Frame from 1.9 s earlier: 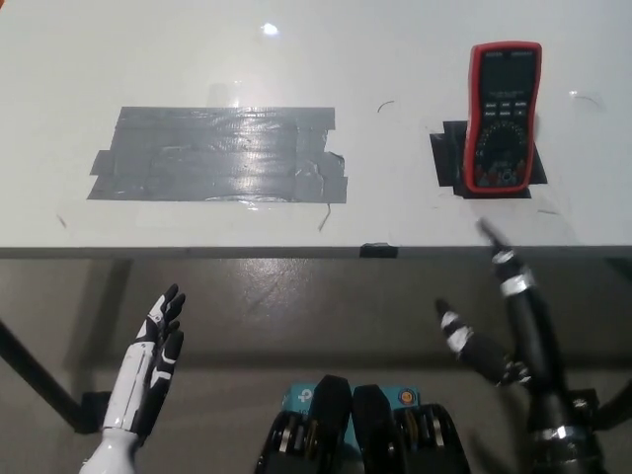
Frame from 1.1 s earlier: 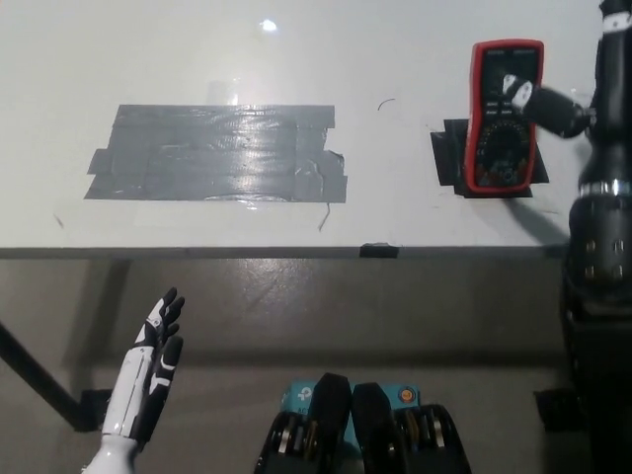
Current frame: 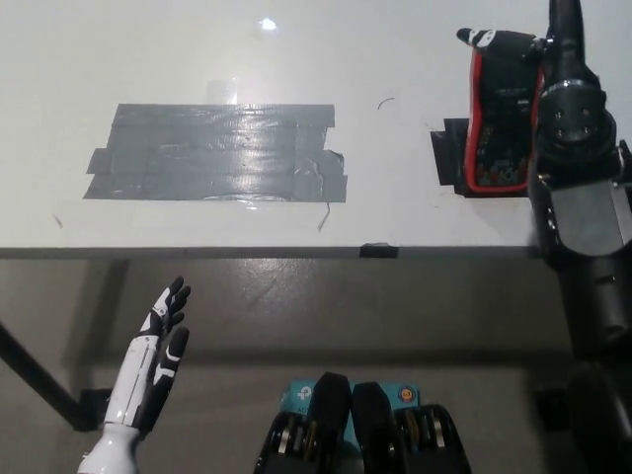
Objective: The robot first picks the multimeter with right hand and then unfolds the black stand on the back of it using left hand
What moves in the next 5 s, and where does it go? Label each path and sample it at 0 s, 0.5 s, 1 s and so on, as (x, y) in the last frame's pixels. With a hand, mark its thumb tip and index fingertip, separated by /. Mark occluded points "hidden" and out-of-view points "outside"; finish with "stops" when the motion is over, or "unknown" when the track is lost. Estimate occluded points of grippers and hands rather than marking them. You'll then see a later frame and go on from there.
red multimeter: (504, 117) (504, 117) (510, 117) (512, 116) (502, 115) (504, 116) (504, 116) (504, 116) (504, 116) (498, 112) (488, 111)
right hand: (458, 34)/(553, 0) (445, 47)/(525, 0) (457, 49)/(537, 0) (465, 47)/(542, 0) (456, 32)/(536, 0) (451, 9)/(533, 0) (459, 49)/(531, 0) (461, 64)/(530, 0) (459, 85)/(529, 3) (470, 65)/(520, 26) (471, 52)/(514, 34)

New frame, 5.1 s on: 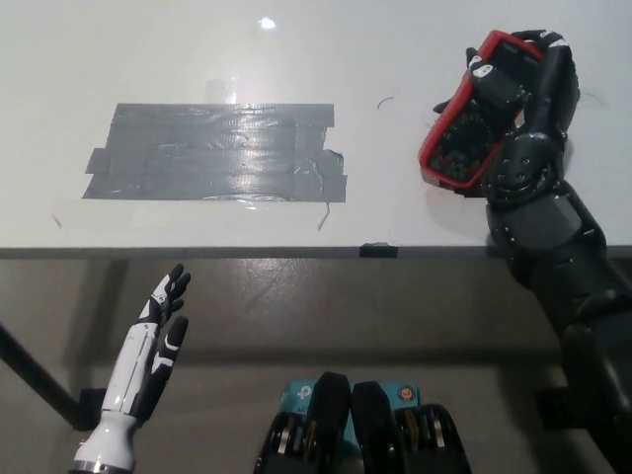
red multimeter: (486, 111) (483, 131) (470, 160) (463, 144) (456, 118) (439, 116) (447, 134) (476, 126) (513, 97) (543, 64) (578, 25)
left hand: (183, 318)/(181, 266) (183, 313)/(181, 260) (191, 277)/(189, 217) (215, 196)/(213, 120) (245, 124)/(246, 26) (330, 39)/(302, 1) (402, 105)/(367, 0) (436, 292)/(481, 0) (448, 296)/(505, 8) (436, 280)/(494, 0) (517, 415)/(553, 99)
right hand: (470, 50)/(513, 35) (509, 70)/(550, 79) (517, 109)/(552, 134) (524, 99)/(528, 125) (532, 64)/(512, 80) (527, 21)/(477, 14) (541, 17)/(473, 0) (570, 4)/(494, 0) (620, 0)/(538, 0) (630, 0)/(573, 0) (630, 0)/(602, 0)

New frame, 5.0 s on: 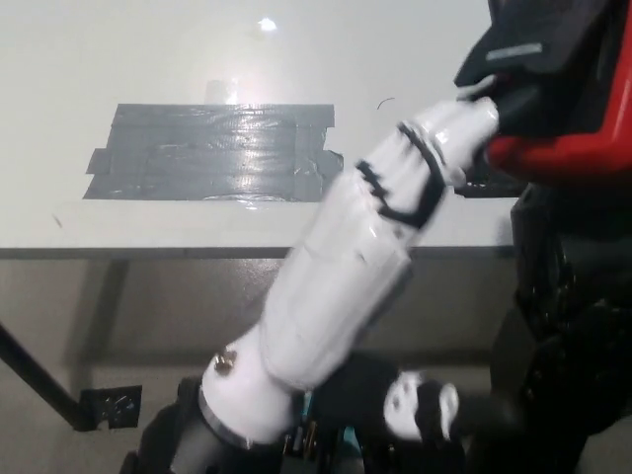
red multimeter: (578, 25) (570, 22) (559, 28) (536, 45) (492, 92) (485, 103) (502, 98) (529, 72) (544, 50) (560, 29) (545, 41)
left hand: (517, 415)/(553, 99) (519, 472)/(549, 157) (523, 423)/(530, 127) (558, 328)/(531, 36) (500, 344)/(507, 13) (506, 304)/(500, 23) (536, 344)/(518, 83) (539, 372)/(528, 131) (537, 374)/(514, 131) (490, 387)/(470, 155) (425, 411)/(406, 201)
right hand: (630, 0)/(602, 0) (630, 0)/(589, 0) (630, 0)/(574, 0) (623, 0)/(549, 0) (584, 0)/(511, 0) (573, 0)/(501, 0) (588, 0)/(510, 0) (621, 0)/(531, 0) (630, 0)/(542, 0) (630, 0)/(555, 0) (613, 0)/(553, 0)

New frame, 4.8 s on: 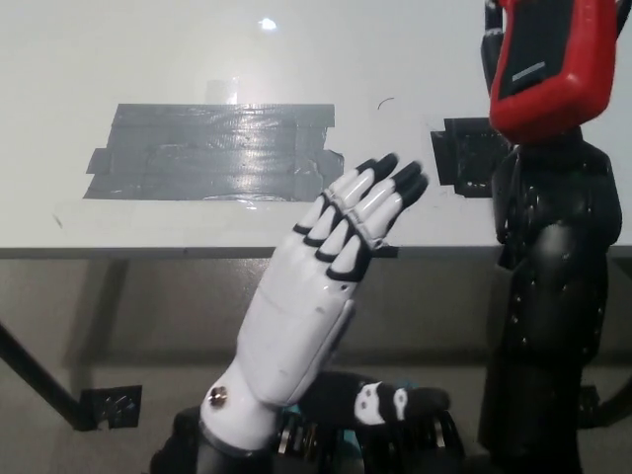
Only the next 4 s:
red multimeter: (553, 27) (534, 61) (465, 167) (443, 194) stops
left hand: (446, 400)/(425, 181) (393, 428)/(377, 232) (386, 433)/(369, 244) (383, 433)/(365, 249) (373, 414)/(353, 240) (324, 359)/(302, 209) (243, 277)/(222, 172) (195, 319)/(186, 243) (187, 349)/(183, 279)
right hand: (629, 0)/(553, 0) (589, 0)/(553, 0) (567, 64)/(561, 53) (573, 71)/(593, 42) (589, 14)/(626, 7) outside (582, 181)/(630, 128) (521, 285)/(573, 210) (498, 325)/(540, 251)

